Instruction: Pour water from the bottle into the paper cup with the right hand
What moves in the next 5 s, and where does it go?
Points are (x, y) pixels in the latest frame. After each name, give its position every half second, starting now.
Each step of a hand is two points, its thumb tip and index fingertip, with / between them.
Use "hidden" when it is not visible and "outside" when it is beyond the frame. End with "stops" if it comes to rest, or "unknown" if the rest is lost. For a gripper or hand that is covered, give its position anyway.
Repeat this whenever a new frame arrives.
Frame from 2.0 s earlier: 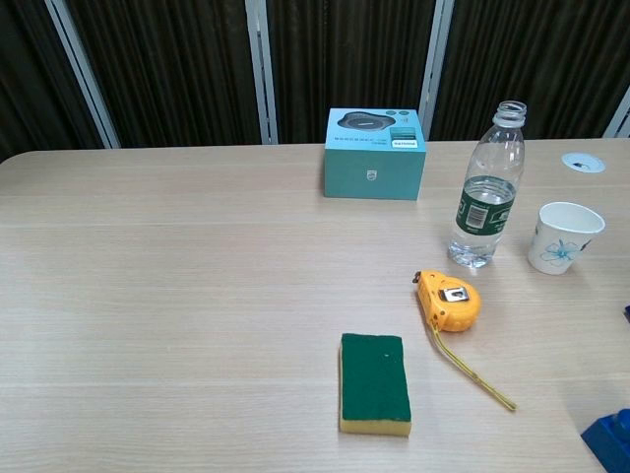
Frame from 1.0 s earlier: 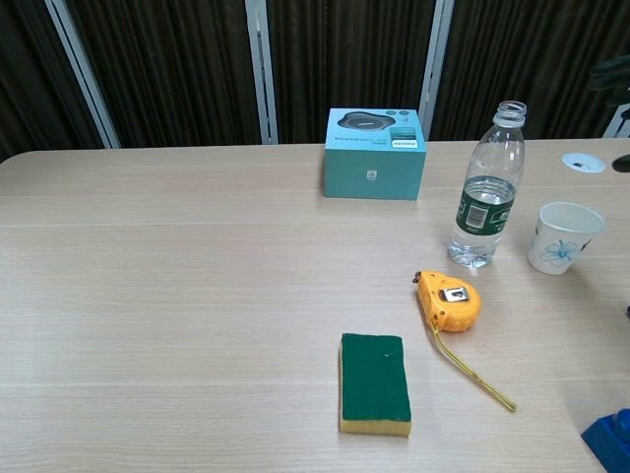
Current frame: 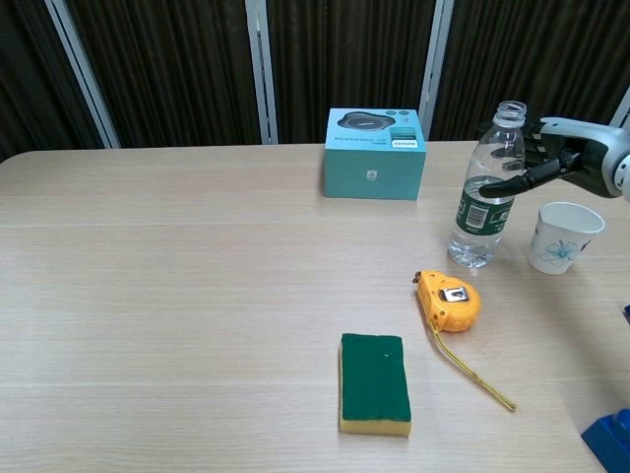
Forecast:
clear plastic water bottle with green label: (489, 188) (485, 188) (487, 188) (488, 187) (487, 175) (494, 115) (594, 80) hidden (628, 197) (628, 189) (628, 189)
five-fingered robot hand: (481, 191)/(478, 129) (459, 194)/(465, 146) (454, 197)/(465, 143) (455, 199)/(458, 156) (456, 183)/(461, 158) (460, 115)/(468, 95) (566, 80)/(576, 60) outside outside (620, 207)/(618, 148) (624, 208)/(622, 147)

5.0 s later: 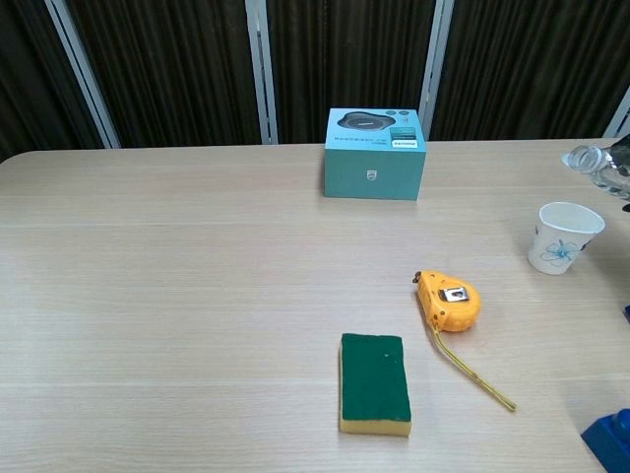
clear plastic water bottle with green label: (628, 189) (628, 195) (628, 197) (628, 192) (628, 189) (628, 186) (628, 182) (628, 185) hidden (590, 75) (489, 133)
five-fingered robot hand: (624, 208)/(622, 147) (628, 217)/(628, 158) outside outside outside outside outside outside outside (547, 87)/(558, 56) (454, 147)/(464, 114)

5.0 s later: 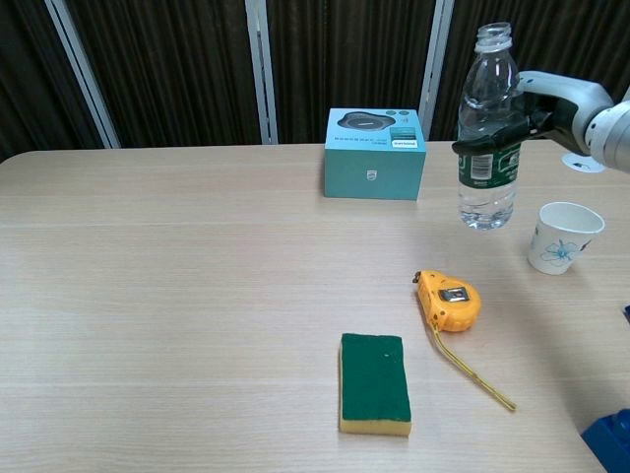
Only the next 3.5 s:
clear plastic water bottle with green label: (489, 133) (469, 171) (462, 188) (471, 198) (483, 203) (488, 210) (492, 213) (492, 214)
five-fingered robot hand: (454, 147)/(464, 114) (436, 184)/(442, 155) (430, 199)/(435, 165) (438, 206)/(436, 157) (456, 207)/(452, 140) (477, 209)/(470, 136) (519, 212)/(501, 125) outside

